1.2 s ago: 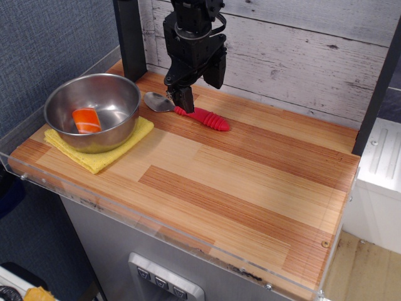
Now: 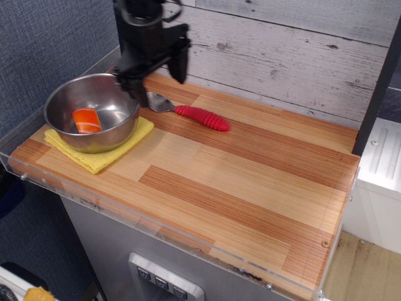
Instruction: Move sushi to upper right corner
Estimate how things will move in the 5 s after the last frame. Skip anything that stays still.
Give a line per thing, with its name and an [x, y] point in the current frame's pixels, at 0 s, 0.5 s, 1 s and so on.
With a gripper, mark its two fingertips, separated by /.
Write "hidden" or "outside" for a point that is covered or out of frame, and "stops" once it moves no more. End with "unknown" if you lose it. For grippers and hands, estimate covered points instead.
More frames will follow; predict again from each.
orange salmon sushi: [87, 122] [87, 122] [87, 122] [85, 121] [85, 121] [91, 120] [107, 105] [124, 87] [169, 76] [226, 85] [266, 106]
black robot gripper: [143, 106]/[180, 82] [101, 94]/[143, 75] [75, 109]/[120, 95] [53, 125]/[97, 111] [66, 134]/[102, 124] [78, 135]/[108, 124] [94, 119]/[123, 107] [110, 99]/[139, 87] [154, 89]/[185, 75] [209, 97]/[242, 83] [247, 116]/[282, 105]

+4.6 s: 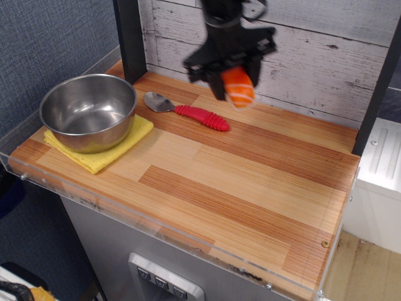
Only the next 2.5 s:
orange salmon sushi: [237, 88] [273, 110] [308, 133] [320, 142] [316, 143] [313, 144]
black robot gripper: [220, 100]/[254, 87] [254, 121]/[290, 109] [288, 142]/[325, 131] [299, 142]/[339, 131] [294, 129]/[338, 114] [291, 119]/[336, 101]

